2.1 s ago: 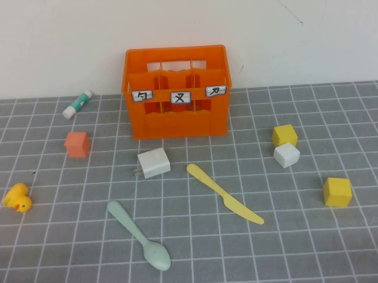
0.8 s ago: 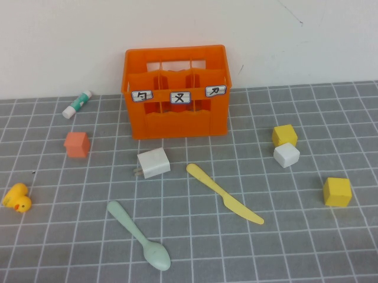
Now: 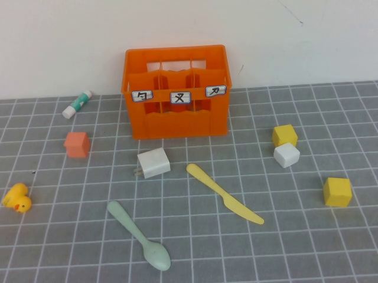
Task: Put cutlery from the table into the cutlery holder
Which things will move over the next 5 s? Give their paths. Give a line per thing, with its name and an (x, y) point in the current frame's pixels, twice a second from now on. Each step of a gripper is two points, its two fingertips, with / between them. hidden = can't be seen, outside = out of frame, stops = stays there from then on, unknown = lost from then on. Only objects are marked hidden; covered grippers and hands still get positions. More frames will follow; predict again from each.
pale green spoon: (141, 238) (141, 238) (141, 238) (141, 238) (141, 238) (141, 238) (141, 238) (141, 239) (141, 240) (140, 240) (119, 233)
robot's left gripper: outside outside (3, 208)/(3, 208) (52, 256)/(52, 256) (128, 219)/(128, 219) (146, 220)/(146, 220) (116, 217)/(127, 213) (121, 214)/(138, 205) (113, 218)/(132, 211) (121, 223)/(137, 217) (121, 205)/(123, 204)

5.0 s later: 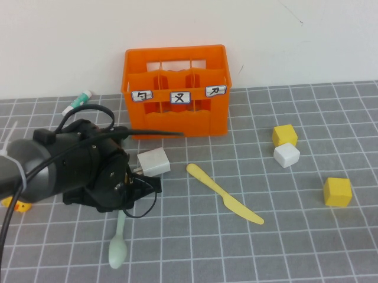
pale green spoon: (119, 233) (114, 233) (115, 232) (112, 231) (106, 229) (106, 229) (106, 229) (105, 229) (99, 229) (97, 211) (126, 113)
robot's left gripper: (121, 205)/(123, 204) (115, 205)/(125, 205) (115, 208)/(126, 208) (112, 203)/(120, 203) (104, 163)/(104, 163) (97, 193)/(108, 192) (83, 190)/(97, 184) (89, 203)/(104, 198) (91, 203)/(101, 200) (91, 176)/(101, 173) (113, 77)/(122, 72)

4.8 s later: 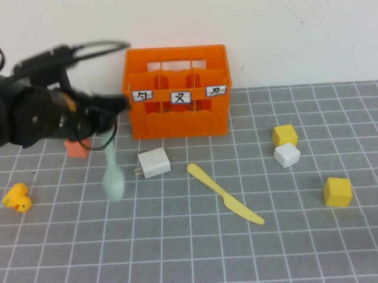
pale green spoon: (111, 159) (149, 45) (180, 24) (159, 26) (133, 30) (136, 53) (139, 77) (140, 92) stops
robot's left gripper: (99, 125)/(109, 121) outside outside outside outside (127, 21)/(138, 22) (117, 17)/(141, 20) outside (50, 123)/(50, 123) (36, 222)/(36, 222) (30, 216)/(30, 216)
robot's right gripper: outside outside outside outside outside outside outside outside (268, 187)/(268, 187) (213, 176)/(213, 176) (193, 172)/(203, 155)

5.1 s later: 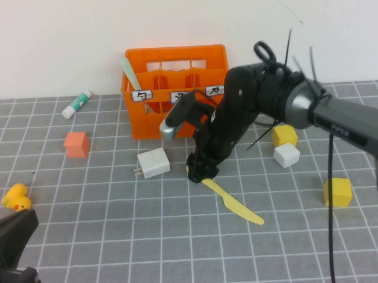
yellow plastic knife: (225, 195) (230, 185) (225, 176) (200, 144) (182, 61) (194, 2) (192, 15) (193, 30) (195, 50) (197, 64) (201, 84)
robot's left gripper: (30, 216)/(30, 216) (29, 215)/(30, 215) (28, 213)/(28, 213) (27, 212)/(27, 212) (27, 212)/(27, 212) (26, 212)/(26, 212) (24, 212)/(25, 212) stops
robot's right gripper: (193, 177)/(202, 160) (196, 176)/(201, 165) (195, 174)/(199, 167) (163, 130)/(168, 122) (148, 30)/(155, 21) outside outside outside (183, 17)/(193, 13) (182, 32)/(196, 26) outside

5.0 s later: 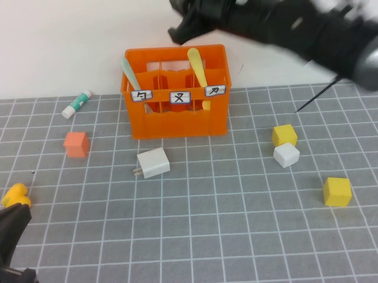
robot's left gripper: (23, 210)/(23, 210) (23, 210)/(23, 210) (14, 207)/(14, 207) (18, 213)/(18, 213) (18, 213)/(18, 213) (19, 216)/(19, 216) outside outside stops

